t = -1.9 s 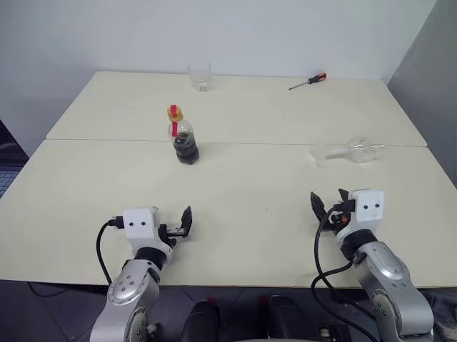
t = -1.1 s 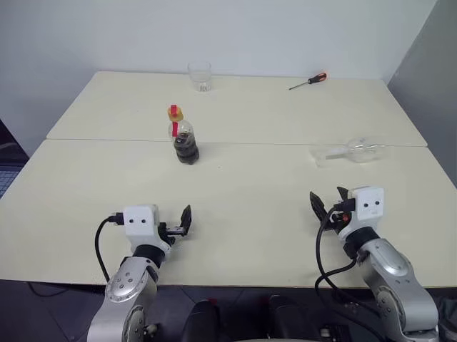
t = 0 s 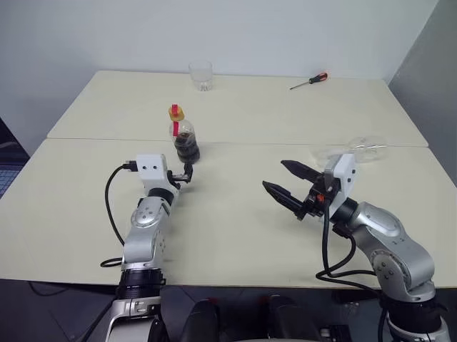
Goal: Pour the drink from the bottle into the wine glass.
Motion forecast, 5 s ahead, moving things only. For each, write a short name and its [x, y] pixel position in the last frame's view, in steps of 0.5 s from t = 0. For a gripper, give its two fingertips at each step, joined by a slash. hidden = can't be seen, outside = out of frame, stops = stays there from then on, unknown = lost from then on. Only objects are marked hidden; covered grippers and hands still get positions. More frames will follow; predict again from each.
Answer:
plastic bottle of dark drink: [183, 138] [183, 138] [183, 138] [183, 138] [183, 138] [183, 138] [183, 138] [184, 138] [186, 137] [218, 162] [237, 180]
yellow bottle cap: [175, 113] [175, 113] [175, 113] [175, 113] [175, 113] [175, 113] [175, 113] [176, 112] [178, 112] [214, 140] [234, 151]
left gripper: [156, 162]/[189, 162] [166, 152]/[198, 151] [164, 141]/[196, 140] [170, 133]/[203, 132] [168, 132]/[200, 131] [169, 128]/[201, 127] [171, 127]/[203, 126] [173, 126]/[199, 125] [176, 126]/[197, 125] [218, 151]/[235, 157] [247, 165]/[258, 177]
right gripper: [262, 181]/[281, 161] [257, 170]/[275, 149] [253, 164]/[271, 143] [251, 158]/[269, 135] [251, 154]/[270, 130] [252, 153]/[271, 130] [253, 152]/[272, 129] [253, 151]/[273, 129] [253, 150]/[274, 128] [236, 125]/[256, 105] [216, 149]/[228, 126]

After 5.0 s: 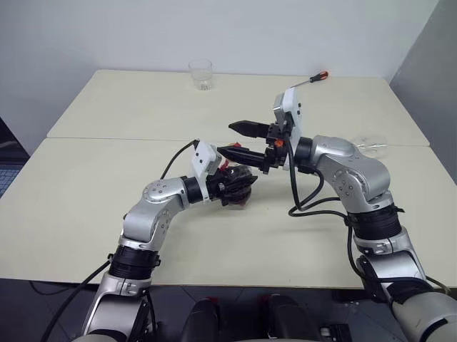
plastic bottle of dark drink: [237, 180] [241, 179] [244, 181] [241, 210] [239, 216] [238, 196] [238, 177] [237, 172] [236, 170] stops
yellow bottle cap: [234, 151] [238, 153] [241, 157] [239, 182] [238, 186] [236, 168] [235, 149] [234, 142] [234, 139] stops
left gripper: [247, 165]/[258, 177] [253, 166]/[263, 178] [258, 170]/[268, 184] [260, 199]/[266, 216] [259, 205]/[265, 223] [254, 183]/[263, 198] [250, 162]/[261, 174] [248, 157]/[260, 168] [247, 156]/[259, 167] stops
right gripper: [216, 149]/[228, 126] [221, 148]/[227, 134] [224, 152]/[228, 141] [225, 187]/[220, 171] [223, 193]/[218, 173] [216, 165]/[223, 142] [210, 137]/[228, 111] [220, 134]/[241, 109] [240, 137]/[260, 113] [260, 140]/[280, 117] [251, 140]/[270, 116]

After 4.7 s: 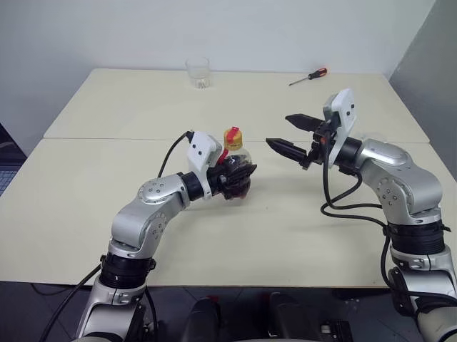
plastic bottle of dark drink: [235, 167] [236, 168] [237, 168] [237, 169] [238, 168] [238, 167] [237, 167] [198, 155] [134, 132] [137, 140] [135, 142]
yellow bottle cap: [233, 136] [234, 136] [234, 137] [235, 137] [235, 136] [241, 134] [258, 135] [268, 134] [268, 132] hidden hidden
left gripper: [246, 155]/[257, 165] [246, 154]/[258, 165] [247, 154]/[259, 165] [248, 155]/[260, 166] [249, 155]/[261, 166] [249, 153]/[261, 164] [248, 154]/[260, 165] [201, 143]/[216, 148] [124, 123]/[146, 120] [123, 131]/[151, 129] [119, 140]/[152, 138]
right gripper: [266, 140]/[285, 118] [241, 140]/[260, 116] [223, 140]/[242, 114] [245, 143]/[264, 118] [259, 145]/[277, 122] [237, 142]/[256, 117] [237, 143]/[256, 118] [230, 153]/[249, 128] [212, 166]/[231, 142] [204, 164]/[226, 140] [204, 165]/[226, 140]

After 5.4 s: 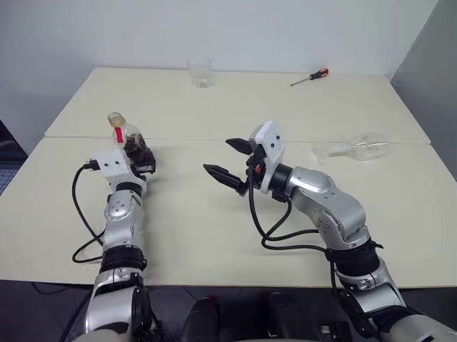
clear wine glass: [351, 150] [351, 150] [351, 150] [351, 150] [351, 150] [348, 142] [340, 125] [262, 84] [220, 110] [214, 136] [229, 154]
left gripper: [116, 151]/[150, 149] [137, 175]/[175, 174] [219, 184]/[247, 202] [236, 182]/[258, 205] [244, 177]/[264, 202] [243, 173]/[265, 198] [240, 172]/[262, 196] [212, 176]/[237, 195] [177, 196]/[208, 208] [175, 195]/[208, 207] [180, 189]/[213, 201]
right gripper: [203, 165]/[225, 140] [214, 172]/[236, 150] [296, 155]/[321, 157] [329, 138]/[342, 141] [336, 135]/[344, 138] [329, 132]/[335, 132] [318, 131]/[324, 127] [248, 110]/[256, 108] [217, 134]/[226, 133] [215, 155]/[224, 153] [221, 170]/[230, 168]

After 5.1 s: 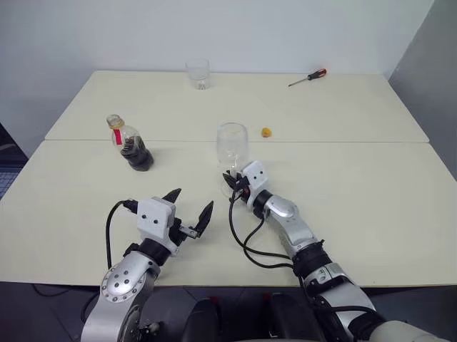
clear wine glass: [233, 157] [232, 160] [230, 150] [228, 139] stops
left gripper: [181, 188]/[214, 200] [186, 182]/[218, 195] [189, 186]/[220, 199] [189, 188]/[221, 201] [190, 185]/[221, 198] [184, 187]/[215, 200] [168, 198]/[198, 210] [152, 209]/[181, 220] [126, 193]/[155, 206] [123, 159]/[150, 174] [123, 147]/[150, 160]
right gripper: [223, 173]/[231, 171] [224, 177]/[232, 174] [223, 168]/[231, 165] [222, 157]/[230, 155] [217, 164]/[235, 155] [217, 174]/[241, 158] [227, 186]/[247, 164] [238, 199]/[252, 171] [236, 205]/[249, 172] [234, 194]/[249, 164] [233, 193]/[249, 164]

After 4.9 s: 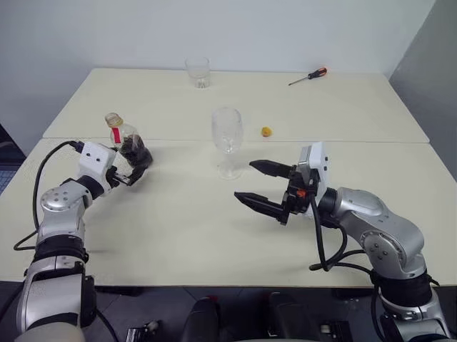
plastic bottle of dark drink: [131, 143] [131, 143] [131, 143] [131, 143] [132, 143] [134, 141] [138, 138] [157, 126] [185, 112] [206, 101] [199, 95]
left gripper: [122, 148]/[150, 162] [125, 142]/[150, 155] [128, 137]/[152, 150] [129, 134]/[153, 147] [130, 133]/[153, 144] [133, 134]/[148, 141] [136, 130]/[151, 138] [157, 119]/[171, 128] [189, 106]/[199, 117] [213, 96]/[217, 108] [204, 88]/[207, 102]
right gripper: [233, 193]/[249, 163] [233, 195]/[249, 165] [233, 194]/[249, 166] [233, 194]/[249, 166] [233, 193]/[249, 165] [232, 193]/[248, 165] [231, 191]/[248, 163] [233, 186]/[249, 157] [241, 168]/[258, 141] [253, 140]/[272, 115] [248, 139]/[268, 114]

